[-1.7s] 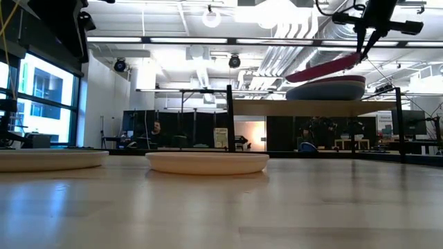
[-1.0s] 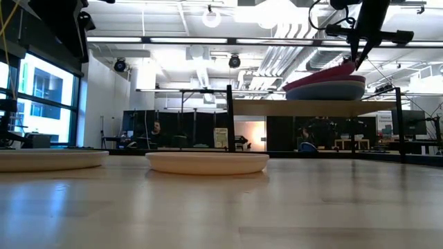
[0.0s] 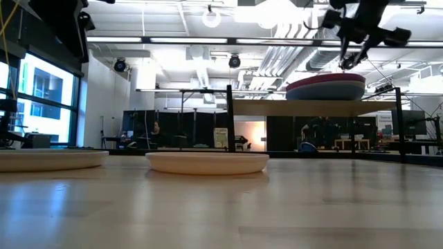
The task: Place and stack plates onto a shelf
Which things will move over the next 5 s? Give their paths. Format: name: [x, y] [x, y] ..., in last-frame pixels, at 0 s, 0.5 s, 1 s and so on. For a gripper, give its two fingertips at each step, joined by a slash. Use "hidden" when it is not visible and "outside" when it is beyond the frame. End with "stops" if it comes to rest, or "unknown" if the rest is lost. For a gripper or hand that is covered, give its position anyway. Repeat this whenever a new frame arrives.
red plate: [325, 82] [325, 82] [325, 82] [329, 83] [332, 84] stops
robot's left gripper: [87, 62]/[82, 58] [87, 62]/[83, 58] [87, 62]/[83, 58] [87, 62]/[83, 58] [87, 62]/[83, 58] [87, 62]/[83, 58] [97, 60]/[94, 54] [111, 72]/[109, 67] [106, 78]/[108, 72] [96, 78]/[100, 71] [96, 78]/[101, 71]
robot's right gripper: [341, 61]/[352, 65] [293, 57]/[301, 62] [284, 77]/[293, 82] [293, 83]/[302, 87] [297, 85]/[306, 88] [295, 83]/[304, 87] [282, 57]/[291, 64] [288, 53]/[299, 62] [269, 108]/[281, 113] [265, 137]/[277, 139] [258, 150]/[269, 151]

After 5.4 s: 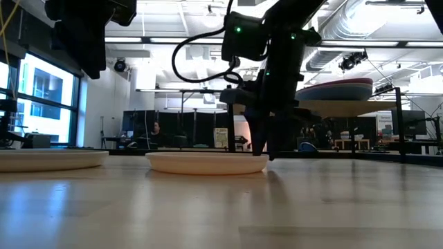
peach plate: [207, 163] [207, 163] [214, 164] [222, 163] [227, 154] [232, 149] [233, 114] [249, 74] [259, 66] [264, 78] [265, 90]
robot's right gripper: [258, 158]/[269, 159] [259, 163]/[267, 163] [263, 163]/[264, 163] [267, 164]/[267, 164] [269, 139]/[269, 139] [269, 130]/[269, 130] [271, 104]/[271, 104] [282, 63]/[282, 63] [290, 70]/[290, 70] [293, 78]/[293, 78] [289, 90]/[289, 90]

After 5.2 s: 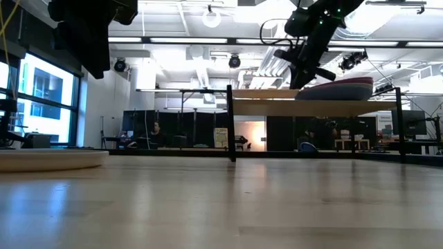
robot's left gripper: [102, 78]/[107, 71] [104, 79]/[109, 72] [108, 81]/[113, 74] [107, 80]/[113, 74] [107, 80]/[113, 74] [107, 80]/[113, 74] [108, 80]/[113, 74] [109, 80]/[113, 75] [141, 67]/[153, 63] [138, 76]/[149, 73] [135, 79]/[146, 76]
robot's right gripper: [292, 94]/[292, 94] [292, 94]/[292, 94] [290, 93]/[290, 93] [286, 102]/[286, 103] [290, 101]/[290, 101] [290, 101]/[290, 101] [290, 101]/[291, 101] [291, 101]/[291, 101] [291, 101]/[291, 101] stops

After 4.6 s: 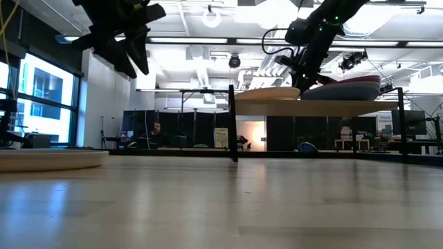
robot's left gripper: [137, 78]/[148, 75] [135, 79]/[146, 76] [135, 79]/[146, 76] [135, 79]/[146, 76] [135, 79]/[146, 76] [137, 78]/[147, 75] [132, 83]/[143, 79] [95, 89]/[107, 83] [61, 134]/[72, 135] [46, 161]/[56, 167] [45, 167]/[50, 171]
robot's right gripper: [293, 100]/[293, 100] [294, 100]/[294, 100] [296, 89]/[303, 92] [280, 49]/[284, 55] [279, 10]/[281, 20] outside/[293, 1] outside outside outside/[309, 5] stops

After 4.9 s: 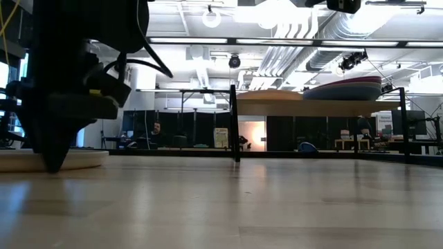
beige plate: [36, 160] [27, 160] [47, 145] [81, 114] [145, 82] [168, 72] [192, 63] [206, 57] stops
robot's left gripper: [44, 166]/[51, 172] [32, 171]/[32, 171] [47, 149]/[47, 149] [69, 111]/[69, 111] [112, 81]/[112, 81] [142, 69]/[142, 70] [163, 63]/[162, 63] stops
robot's right gripper: outside/[308, 5] outside/[308, 5] outside/[307, 5] [297, 3]/[301, 14] [287, 23]/[292, 31] [275, 29]/[280, 37] [263, 36]/[268, 44] [250, 42]/[256, 49] [248, 47]/[254, 54] [244, 49]/[250, 56] [246, 55]/[247, 57]

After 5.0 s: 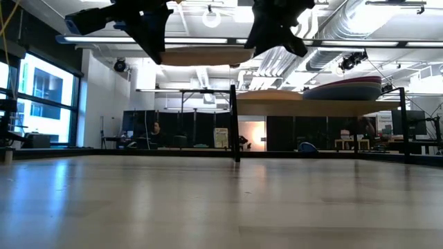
beige plate: [206, 56] [206, 54] [206, 56] [214, 56] [227, 55] [248, 55] [264, 64] [263, 50] [259, 41] [263, 71] [267, 85]
robot's left gripper: [163, 63]/[162, 63] [164, 63]/[163, 64] [162, 67]/[152, 72] [176, 33]/[168, 38] [158, 36]/[151, 40] [147, 38]/[143, 41] [150, 43]/[148, 46] [155, 49]/[154, 53] [159, 52]/[159, 56] stops
robot's right gripper: [246, 55]/[247, 57] [246, 56]/[246, 56] [246, 57]/[247, 57] [252, 66]/[252, 66] [262, 58]/[262, 58] [279, 61]/[279, 61] [293, 70]/[293, 70] [284, 49]/[284, 49] [281, 44]/[281, 44] [287, 71]/[287, 71] [289, 85]/[289, 85]

